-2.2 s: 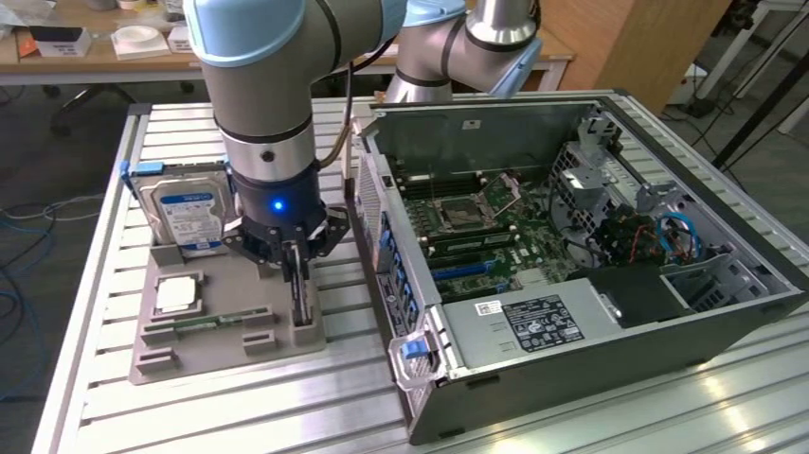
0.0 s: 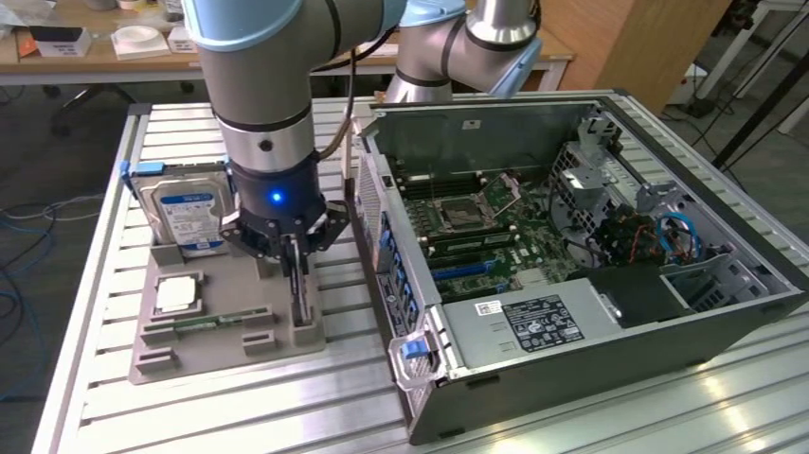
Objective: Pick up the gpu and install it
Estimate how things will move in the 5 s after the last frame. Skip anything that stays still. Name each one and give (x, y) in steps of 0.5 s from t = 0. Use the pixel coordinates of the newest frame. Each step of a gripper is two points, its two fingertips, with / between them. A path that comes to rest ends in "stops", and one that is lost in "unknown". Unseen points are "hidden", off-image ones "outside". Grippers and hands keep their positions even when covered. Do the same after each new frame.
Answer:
graphics card: (296, 270) (295, 264) (294, 259) (294, 254) (293, 249) (292, 245) (291, 238) (290, 230) (289, 223) (288, 212) (286, 197)
gripper: (303, 271)/(289, 272) (303, 265)/(288, 267) (302, 257)/(287, 259) (301, 248)/(286, 250) (301, 245)/(285, 246) (301, 245)/(285, 246) (300, 242)/(285, 244) (299, 232)/(284, 234) (298, 223)/(282, 224) (297, 211)/(281, 212) (295, 195)/(278, 196)

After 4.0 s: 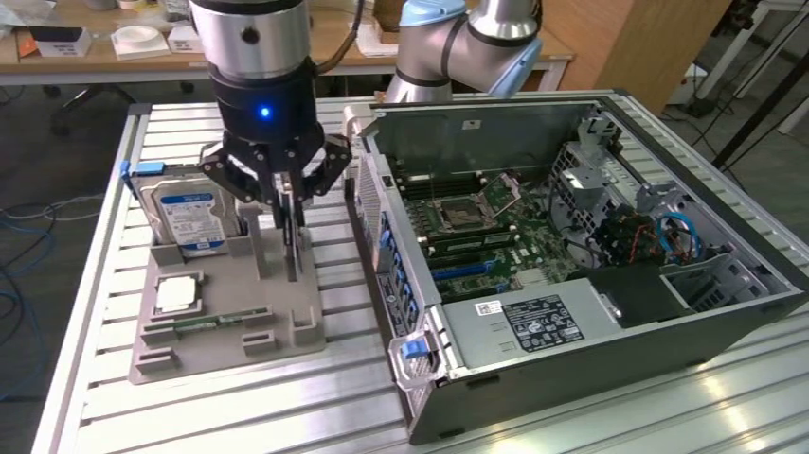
graphics card: (289, 223) (288, 212) (286, 197) (286, 180) stops
gripper: (298, 223)/(282, 224) (297, 211)/(281, 212) (295, 195)/(278, 196) (294, 177)/(276, 179) stops

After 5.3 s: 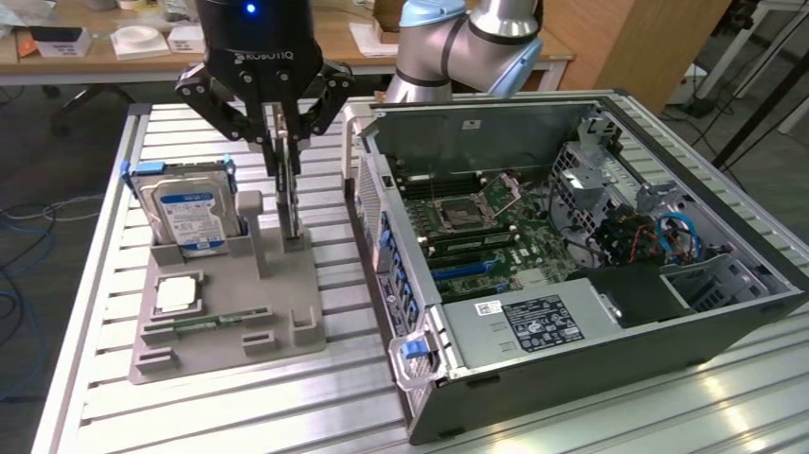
graphics card: (284, 174) (296, 173) (308, 171) (323, 170) (340, 169) (357, 167) (375, 166) (392, 165) (408, 164) (425, 162) (440, 161)
gripper: (293, 171)/(275, 173) (298, 171)/(281, 172) (316, 170)/(299, 171) (335, 168)/(318, 169) (351, 167)/(334, 168) (368, 165)/(352, 166) (385, 164)/(369, 165) (401, 162)/(385, 163) (417, 161)/(402, 162) (435, 159)/(420, 160) (453, 158)/(438, 159)

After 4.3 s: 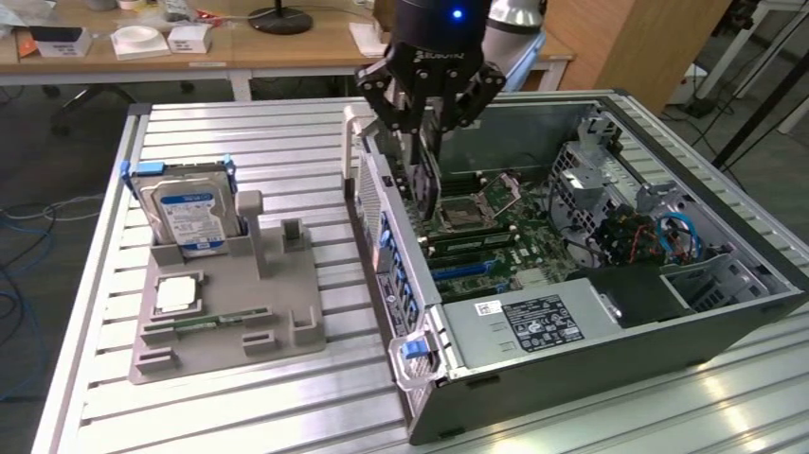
graphics card: (418, 163) (434, 161) (449, 160) (464, 159) (477, 158) (491, 157) (504, 156) (517, 155) stops
gripper: (428, 160)/(413, 161) (446, 158)/(431, 159) (462, 157)/(447, 158) (476, 156)/(462, 157) (492, 154)/(478, 155) (507, 153)/(494, 154) (523, 152)/(509, 153) (533, 151)/(520, 152) stops

